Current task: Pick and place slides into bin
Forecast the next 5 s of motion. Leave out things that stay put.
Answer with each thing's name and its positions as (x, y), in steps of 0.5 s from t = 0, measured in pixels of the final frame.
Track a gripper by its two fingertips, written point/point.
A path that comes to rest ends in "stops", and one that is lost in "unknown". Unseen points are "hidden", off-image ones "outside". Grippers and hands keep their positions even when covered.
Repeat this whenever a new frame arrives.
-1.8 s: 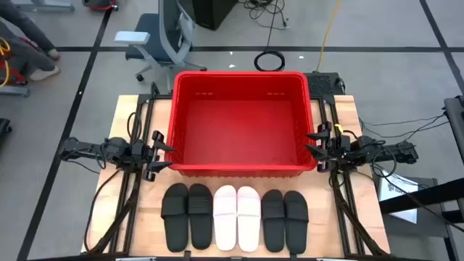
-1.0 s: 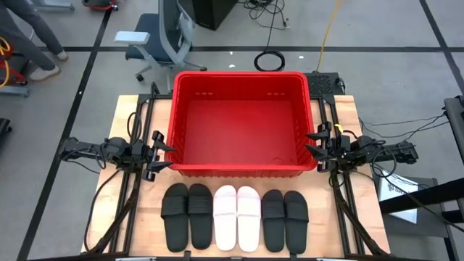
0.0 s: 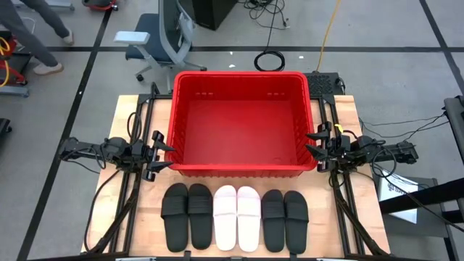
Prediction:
robot's left gripper: (176, 152)/(173, 164) (176, 152)/(173, 164) (176, 152)/(173, 164) (176, 147)/(175, 159) (168, 141)/(163, 151) (162, 134)/(154, 142) (149, 129)/(138, 136) (133, 113)/(120, 119) (108, 72)/(93, 82) (105, 45)/(83, 54) (109, 47)/(87, 56)
robot's right gripper: (300, 147)/(301, 138) (300, 147)/(301, 138) (300, 147)/(301, 138) (301, 146)/(300, 138) (322, 136)/(318, 129) (332, 132)/(327, 125) (334, 131)/(328, 125) (362, 118)/(354, 110) (399, 94)/(390, 83) (395, 94)/(381, 81) (372, 152)/(348, 146)

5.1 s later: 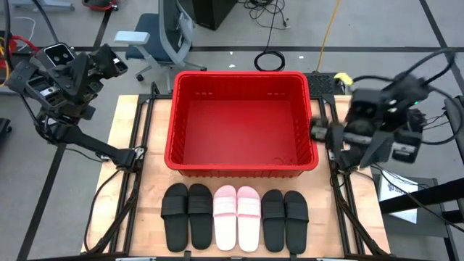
robot's left gripper: (109, 47)/(87, 55) (109, 47)/(88, 55) (108, 52)/(86, 62) (117, 59)/(96, 69) (123, 62)/(102, 72) (125, 61)/(106, 70) (129, 62)/(110, 71) stops
robot's right gripper: (363, 169)/(339, 164) (345, 254)/(328, 251) outside/(310, 257) (296, 239)/(296, 228) (292, 225)/(294, 215) (299, 228)/(301, 219) (298, 224)/(300, 216) (296, 221)/(299, 212) (296, 210)/(299, 202) (295, 205)/(298, 198) (298, 204)/(298, 203)

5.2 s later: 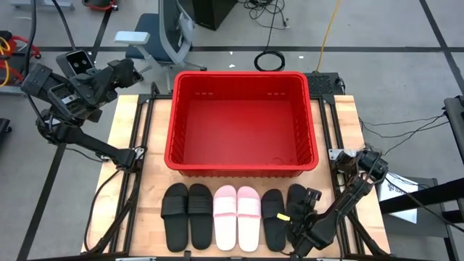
black slide sandal: (297, 215) (304, 223) (297, 219) (291, 204) (281, 135) (282, 94) (293, 75) (278, 76) (268, 80) (276, 99) (277, 108)
robot's left gripper: (132, 62)/(113, 70) (132, 62)/(113, 70) (132, 62)/(113, 70) (132, 62)/(113, 70) (132, 62)/(113, 70) (141, 71)/(123, 80) (144, 55)/(132, 61) (148, 52)/(140, 58) (149, 52)/(142, 58) stops
robot's right gripper: (300, 205)/(301, 205) (303, 207)/(303, 206) (292, 212)/(292, 212) (280, 186)/(280, 186) (287, 111)/(287, 111) (293, 75)/(293, 75) (304, 65)/(304, 65) (301, 50)/(301, 50) (274, 66)/(274, 66) (280, 86)/(280, 86) (277, 96)/(277, 96)

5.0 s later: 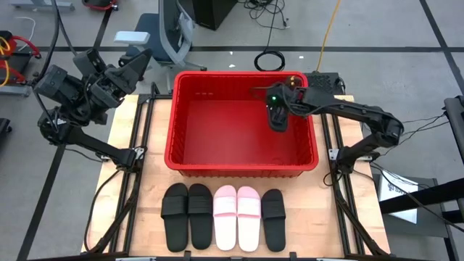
black slide sandal: (277, 107) (280, 115) (281, 115) (285, 116) (286, 117) (286, 116) (286, 117) (286, 119) (286, 120) stops
robot's right gripper: (278, 96)/(278, 96) (278, 103)/(278, 103) (279, 102)/(279, 102) (284, 105)/(284, 105) (285, 108)/(285, 108) (284, 105)/(284, 105) (286, 105)/(287, 101) (284, 107)/(286, 100) (289, 113)/(291, 106) stops

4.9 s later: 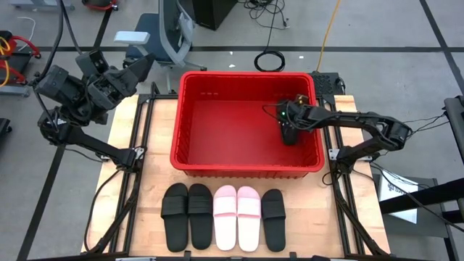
robot's left gripper: (154, 55)/(146, 61) (153, 54)/(146, 61) (153, 54)/(146, 61) (153, 58)/(145, 65) (155, 66)/(144, 74) (158, 77)/(143, 84) (158, 91)/(142, 99) (159, 95)/(141, 103) (158, 94)/(140, 101) (158, 93)/(140, 101) (164, 98)/(148, 106)
robot's right gripper: (290, 115)/(293, 108) (287, 120)/(291, 113) (277, 112)/(282, 106) (276, 91)/(279, 88) (284, 79)/(280, 80) (304, 97)/(294, 92) (338, 124)/(323, 115) (337, 162)/(319, 151) (311, 209)/(296, 198) (289, 227)/(284, 217) (284, 230)/(284, 220)

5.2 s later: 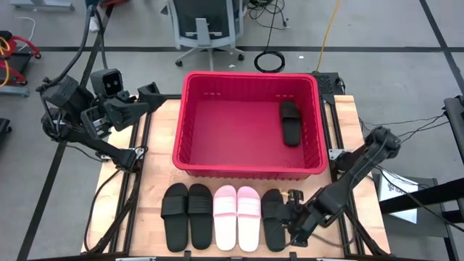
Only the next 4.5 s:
black slide sandal: (273, 220) (273, 220) (273, 220) (273, 220) (274, 217) (273, 215) (274, 218) (278, 226) (267, 218) (255, 194)
robot's left gripper: (164, 98)/(148, 106) (166, 100)/(151, 108) stops
robot's right gripper: (284, 227)/(284, 217) (279, 221)/(279, 213) (278, 218)/(277, 210) (277, 213)/(278, 206) (278, 214)/(278, 207) (276, 208)/(276, 207) (277, 207)/(277, 207) (278, 211)/(278, 211) (263, 206)/(263, 206) (250, 175)/(250, 175)

